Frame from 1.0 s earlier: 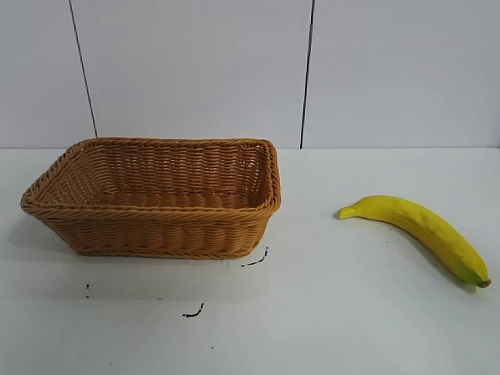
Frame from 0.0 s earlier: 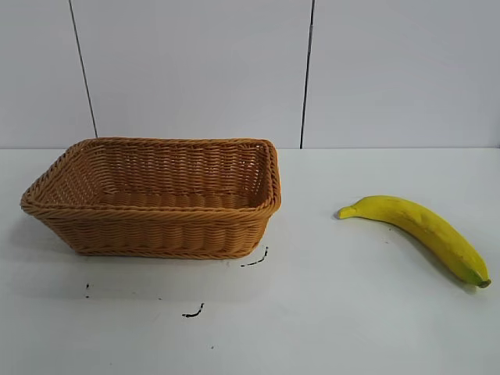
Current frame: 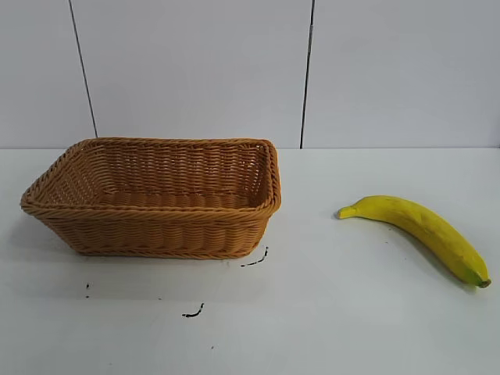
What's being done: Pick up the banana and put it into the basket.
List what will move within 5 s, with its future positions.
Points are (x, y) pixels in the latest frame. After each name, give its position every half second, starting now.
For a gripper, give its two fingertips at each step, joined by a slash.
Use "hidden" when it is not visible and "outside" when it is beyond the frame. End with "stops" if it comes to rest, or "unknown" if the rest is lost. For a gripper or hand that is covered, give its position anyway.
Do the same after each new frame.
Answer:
yellow banana: (423, 229) (423, 229) (423, 229) (423, 229) (423, 229) (423, 229) (423, 229) (423, 230) (424, 206) (382, 133) (318, 85)
black robot gripper: outside outside (473, 111)/(496, 89) (411, 167)/(456, 143) (395, 215)/(441, 194) (393, 239)/(438, 219) (411, 241)/(458, 225) (411, 245)/(445, 228) (415, 221)/(445, 205) (375, 147)/(403, 131) (314, 101)/(340, 84)

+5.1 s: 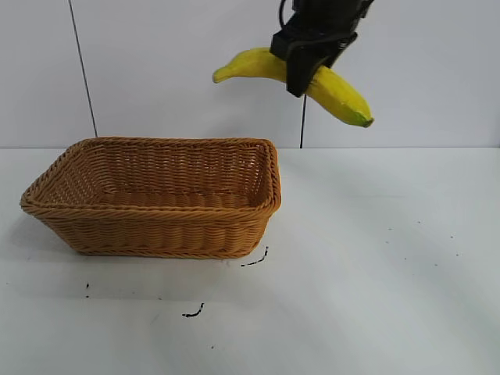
yellow banana: (298, 80) (194, 117) (165, 155) (165, 178) (170, 198) stops
black robot gripper: (297, 96)/(321, 79) (199, 134)/(214, 119) (168, 172)/(183, 156) (158, 179)/(187, 155) (188, 151)/(239, 122) (287, 112)/(346, 101) (392, 107)/(454, 104) (384, 113)/(448, 114) outside outside outside

